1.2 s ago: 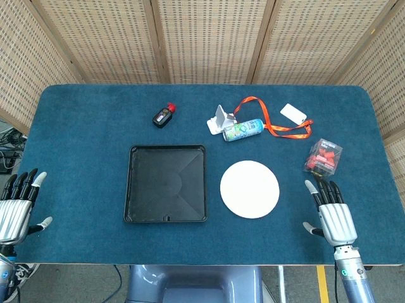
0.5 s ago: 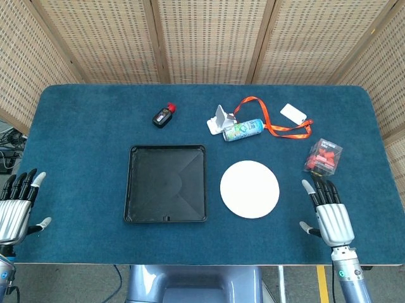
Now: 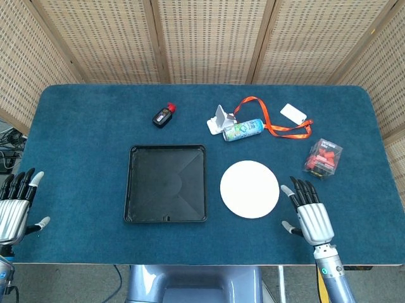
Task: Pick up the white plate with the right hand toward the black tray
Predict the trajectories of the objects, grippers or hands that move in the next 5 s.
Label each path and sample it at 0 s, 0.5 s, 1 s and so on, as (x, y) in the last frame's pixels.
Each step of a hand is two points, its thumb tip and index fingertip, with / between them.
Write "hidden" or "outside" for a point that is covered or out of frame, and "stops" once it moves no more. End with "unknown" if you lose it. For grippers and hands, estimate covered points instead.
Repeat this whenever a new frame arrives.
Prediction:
white round plate: (249, 189) (249, 189) (249, 188) (248, 187) (247, 187) (247, 186) (247, 184) (249, 181) (246, 175) (213, 169) (177, 165)
right robot hand: (283, 222)/(282, 186) (262, 219)/(259, 190) (255, 218)/(252, 190) (254, 217)/(252, 189) (254, 217)/(252, 189) (252, 215)/(249, 189) (252, 212)/(250, 195) (252, 208)/(254, 198) (250, 203)/(252, 195) (222, 198)/(222, 190) (191, 194)/(189, 186)

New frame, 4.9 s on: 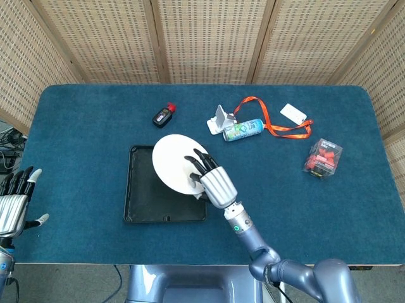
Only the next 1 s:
white round plate: (181, 164) (162, 169) (168, 175)
right robot hand: (194, 194)/(193, 186) (176, 197)/(174, 189) (180, 195)/(173, 175)

